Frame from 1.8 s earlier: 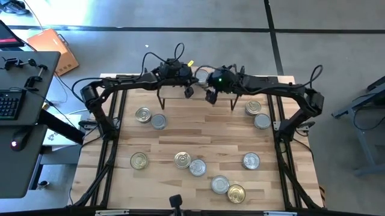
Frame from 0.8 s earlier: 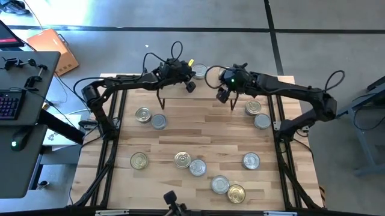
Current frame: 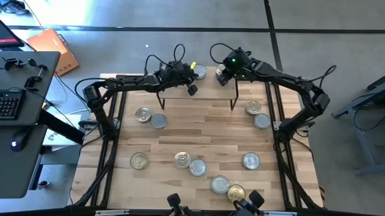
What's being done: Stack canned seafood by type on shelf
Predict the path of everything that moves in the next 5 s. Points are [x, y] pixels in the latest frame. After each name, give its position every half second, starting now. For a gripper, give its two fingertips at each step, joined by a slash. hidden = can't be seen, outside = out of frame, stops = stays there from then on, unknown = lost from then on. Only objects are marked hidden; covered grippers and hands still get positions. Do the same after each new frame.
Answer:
gold can: [139, 161] [139, 161] [139, 161] [139, 161] [139, 161] [139, 161] [144, 165] [147, 167] hidden [160, 139] [160, 139]
robot's left gripper: [198, 75]/[198, 75] [197, 74]/[197, 74] [199, 76]/[199, 76] [182, 88]/[182, 88] [163, 128]/[163, 128] [138, 145]/[138, 145] [148, 153]/[148, 153] [157, 159]/[157, 159] [163, 149]/[163, 149] [161, 147]/[161, 147] [164, 141]/[165, 149]
robot's right gripper: [223, 73]/[226, 71] [222, 72]/[225, 69] [214, 72]/[217, 69] [194, 106]/[195, 102] [189, 135]/[189, 131] [188, 125]/[189, 120] [189, 127]/[189, 122] stops

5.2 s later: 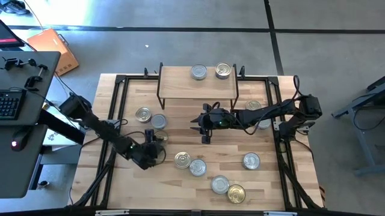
gold can: [160, 139] [163, 138] [166, 137] [168, 133] [173, 107] [175, 84] [175, 76] stops
robot's left gripper: [163, 140]/[163, 148] [164, 141]/[164, 143] [167, 144]/[167, 144] [168, 141]/[168, 141] [173, 117]/[173, 117] [176, 87]/[176, 87] [176, 82]/[176, 82] [173, 75]/[174, 80] [175, 82]/[177, 87] [178, 91]/[179, 96] [177, 93]/[178, 97]
robot's right gripper: [191, 128]/[191, 123] [191, 128]/[191, 123] [192, 128]/[192, 123] [192, 131]/[193, 126] [195, 141]/[195, 136] [195, 140]/[195, 135] [195, 137]/[195, 133] [195, 137]/[195, 133] [201, 110]/[203, 106] [214, 75]/[216, 74] [224, 71]/[225, 70]

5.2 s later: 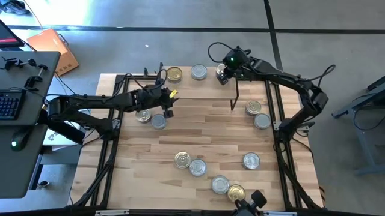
robot's left gripper: [178, 93]/[179, 98] [171, 85]/[173, 90] [169, 85]/[171, 89] [169, 85]/[171, 90] [172, 110]/[172, 115] [173, 139]/[172, 144] [179, 148]/[177, 152] [180, 139]/[180, 146] [177, 133]/[177, 142] stops
robot's right gripper: [225, 71]/[226, 70] [203, 74]/[204, 73] [202, 75]/[202, 74] [198, 74]/[199, 73] [190, 118]/[190, 117] [198, 134]/[198, 132] [215, 139]/[216, 130] [206, 143]/[207, 133] [217, 141]/[219, 132] [252, 132]/[257, 125] [255, 129]/[258, 125]

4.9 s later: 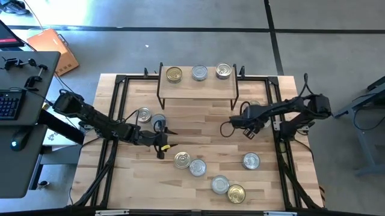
plain silver can: [262, 121] hidden [240, 115] hidden hidden hidden [200, 127] [203, 125] [203, 127] [200, 130] [200, 130]
robot's left gripper: [178, 135]/[178, 144] [178, 134]/[178, 143] [178, 134]/[178, 143] [179, 134]/[179, 143] [180, 133]/[180, 142] [186, 131]/[185, 139] [199, 128]/[196, 137] [198, 131]/[198, 132] [198, 133]/[198, 134] [198, 134]/[198, 134] [199, 132]/[195, 137]
robot's right gripper: [258, 127]/[262, 123] [228, 133]/[230, 130] [235, 127]/[237, 124] [217, 128]/[219, 124] [196, 129]/[198, 126] [206, 136]/[207, 132] [209, 139]/[210, 135] [208, 135]/[210, 131] [211, 138]/[212, 134] [216, 139]/[217, 135] [216, 139]/[217, 135]

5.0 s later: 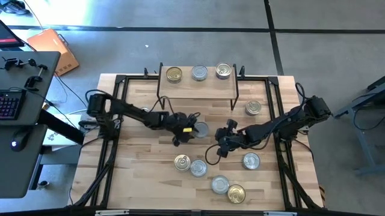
robot's left gripper: [199, 132]/[195, 137] [200, 133]/[198, 135] [201, 136]/[201, 136] [200, 136]/[200, 136] [201, 135]/[201, 135] [201, 136]/[201, 136] [201, 134]/[201, 134] [194, 127]/[194, 127] [196, 128]/[196, 128] [189, 128]/[189, 128] [194, 129]/[194, 129]
robot's right gripper: [216, 139]/[217, 135] [214, 137]/[216, 133] [214, 139]/[215, 135] [216, 139]/[217, 135] [217, 136]/[220, 128] [208, 138]/[210, 124] [203, 134]/[206, 121] [200, 135]/[202, 121] [200, 133]/[202, 119] [203, 135]/[205, 122] [198, 134]/[201, 121]

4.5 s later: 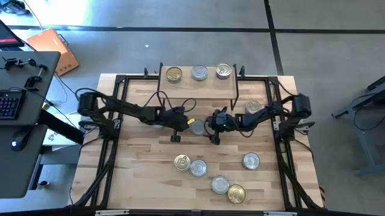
plain silver can: [198, 127] [199, 128] [199, 128] [200, 105] [201, 91] stops
robot's left gripper: [189, 128]/[189, 128] [194, 129]/[194, 129] [190, 131]/[190, 131] [188, 131]/[188, 131] [195, 94]/[195, 94] [199, 90]/[199, 90] [197, 90]/[197, 90] [200, 91]/[200, 91] stops
robot's right gripper: [203, 135]/[205, 122] [198, 134]/[201, 121] [196, 135]/[201, 123] [196, 115]/[201, 101] [197, 99]/[202, 86] [198, 97]/[204, 84] [201, 97]/[207, 84] [199, 99]/[204, 86] [199, 100]/[204, 87] [201, 100]/[207, 88] [198, 101]/[204, 89]

